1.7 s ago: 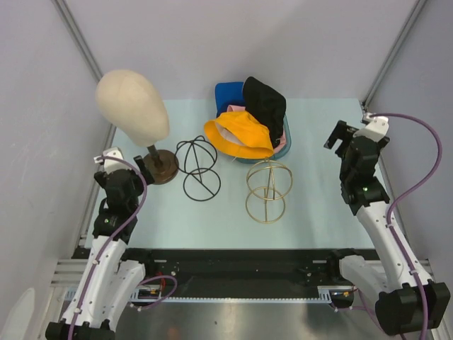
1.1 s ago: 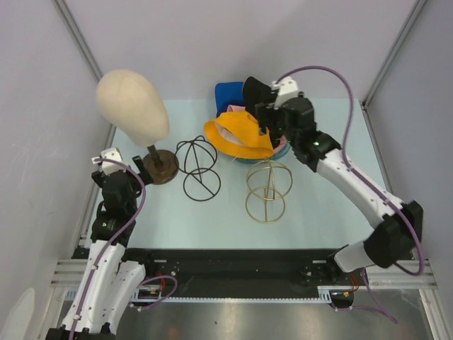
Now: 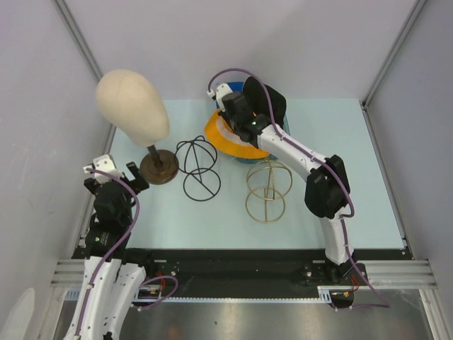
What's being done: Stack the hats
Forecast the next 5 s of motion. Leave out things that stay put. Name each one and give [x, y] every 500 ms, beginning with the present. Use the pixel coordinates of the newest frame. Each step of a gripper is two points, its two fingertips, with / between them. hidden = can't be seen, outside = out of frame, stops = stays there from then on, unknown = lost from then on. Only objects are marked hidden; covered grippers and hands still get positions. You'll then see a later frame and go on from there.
yellow bucket hat: [239, 135] [256, 136] [274, 138] [274, 154] [270, 175] [272, 183] [269, 185] [271, 181] stops
robot's left gripper: [111, 179]/[137, 169] [121, 167]/[148, 161] [128, 166]/[154, 161] [132, 174]/[158, 173] [131, 177]/[158, 176] [131, 181]/[157, 182] [132, 186]/[158, 187] [133, 186]/[159, 186] [137, 181]/[162, 178] [133, 186]/[158, 183] [133, 187]/[159, 184]
robot's right gripper: [238, 117]/[238, 117] [278, 91]/[278, 91] [293, 118]/[293, 118] [263, 143]/[263, 143] [267, 182]/[267, 182] [277, 210]/[277, 210] [266, 221]/[266, 221] [262, 206]/[262, 206] [264, 193]/[264, 193] [251, 195]/[251, 195] [232, 211]/[249, 196]

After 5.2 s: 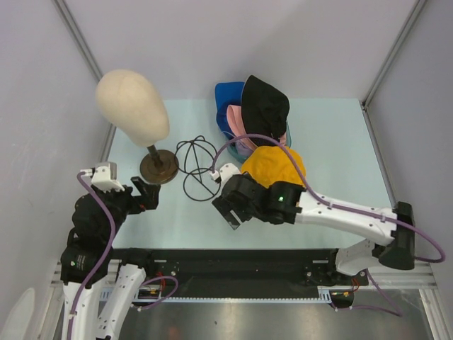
black bucket hat with tan lining: [265, 113] [265, 113] [265, 113] [265, 113] [265, 113] [265, 113] [265, 113] [265, 112] [264, 112] [258, 98] [252, 81]
robot's left gripper: [133, 187]/[158, 184] [131, 185]/[156, 180] [130, 184]/[155, 177] [133, 176]/[158, 170] [131, 177]/[156, 170] [126, 178]/[152, 171] [125, 178]/[151, 171] [124, 178]/[150, 170] [124, 180]/[149, 171] [126, 182]/[150, 173] [122, 155]/[149, 147]
robot's right gripper: [229, 215]/[247, 198] [251, 122]/[278, 116] [248, 125]/[270, 119] [238, 141]/[256, 134] [252, 140]/[270, 133] [256, 136]/[261, 134] [258, 133]/[258, 133] [265, 116]/[265, 116] [253, 132]/[257, 131] [252, 137]/[263, 131] [257, 111]/[257, 111]

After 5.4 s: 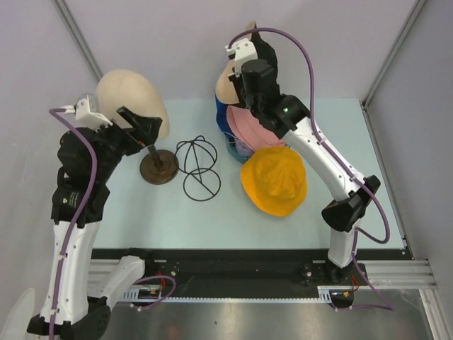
black bucket hat with tan lining: [248, 69] [219, 89] [191, 109] [187, 109] [174, 94] [155, 92] [145, 103] [143, 89] [134, 75] [126, 84] [125, 104]
robot's left gripper: [139, 128]/[160, 118] [171, 107]/[187, 96] [179, 102]/[192, 91] [193, 93]/[193, 93] [174, 54]/[174, 54] [126, 80]/[126, 80] [112, 102]/[112, 102] [107, 70]/[107, 70] [101, 56]/[101, 56] [88, 97]/[88, 97] [100, 132]/[100, 132]
robot's right gripper: [243, 84]/[243, 84] [206, 117]/[206, 117] [201, 122]/[201, 122] [199, 126]/[199, 126] [198, 135]/[220, 114] [217, 124]/[242, 107] [216, 124]/[242, 107] [217, 126]/[242, 109] [218, 125]/[243, 108] [219, 127]/[244, 110] [220, 128]/[245, 111]

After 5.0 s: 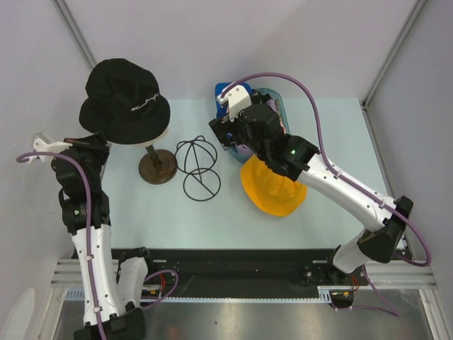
pink bucket hat: [256, 130] [256, 130] [256, 130] [256, 130] [256, 130] [257, 131] [257, 130] [255, 125] [252, 119] [253, 114] [259, 111]
robot's left gripper: [100, 132]/[100, 132] [112, 143]/[112, 143] [116, 142]/[116, 142] [112, 168]/[119, 146] [105, 188]/[123, 170] [110, 190]/[131, 175] [113, 189]/[135, 175] [118, 185]/[141, 173] [144, 159]/[170, 159] [174, 133]/[198, 138] [209, 113]/[231, 122]
robot's right gripper: [220, 128]/[245, 111] [224, 130]/[249, 113] [230, 126]/[255, 111] [253, 117]/[279, 107] [240, 124]/[262, 116] [233, 127]/[252, 121] [237, 120]/[251, 116] [247, 113]/[247, 113] [264, 67]/[264, 67] [269, 90]/[269, 90] [274, 82]/[274, 82]

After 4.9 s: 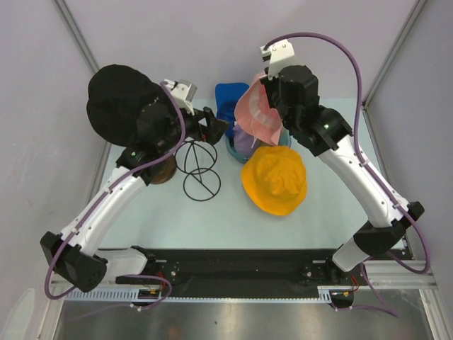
pink bucket hat: [259, 111] [257, 114] [258, 119] [272, 122] [281, 133] [276, 135] [277, 142] [278, 145] [279, 153] [279, 161] [280, 168]
robot's left gripper: [208, 114]/[229, 123] [226, 114]/[240, 121] [235, 98]/[235, 98] [257, 116]/[257, 116] [270, 139]/[270, 139] [261, 146]/[261, 146] [261, 157]/[261, 157] [260, 163]/[260, 163] [263, 169]/[263, 169] [263, 181]/[265, 184] [235, 146]/[255, 167]
robot's right gripper: [275, 81]/[275, 81] [258, 99]/[258, 99] [270, 92]/[270, 92] [290, 100]/[290, 100] [305, 127]/[312, 126] [292, 156]/[310, 159] [262, 168]/[274, 179] [278, 160]/[285, 174] [279, 160]/[286, 174] [290, 165]/[290, 165] [302, 183]/[302, 183]

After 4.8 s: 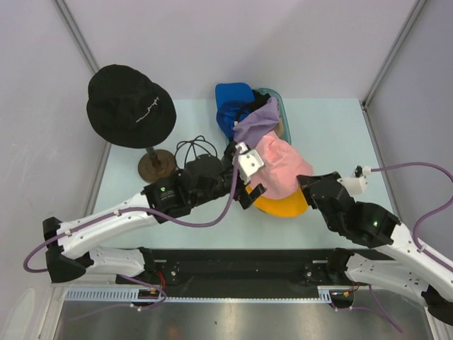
pink bucket hat: [280, 165] [280, 174] [280, 178] [279, 181] [279, 178] [282, 174] stops
robot's left gripper: [249, 160]/[266, 187] [236, 151]/[256, 164] [243, 167]/[259, 172] [240, 178]/[254, 181] [237, 173]/[251, 175] [250, 152]/[264, 153] [242, 139]/[262, 139] [264, 144]/[278, 143] [276, 149]/[276, 149] [268, 146]/[268, 146] [256, 144]/[271, 140]
robot's right gripper: [300, 177]/[300, 177] [306, 195]/[306, 195] [308, 202]/[308, 202] [304, 202]/[309, 208] [317, 159]/[331, 173] [304, 157]/[314, 168] [318, 157]/[325, 169] [310, 163]/[318, 173] [307, 168]/[309, 170] [311, 168]/[311, 169] [315, 162]/[327, 173]

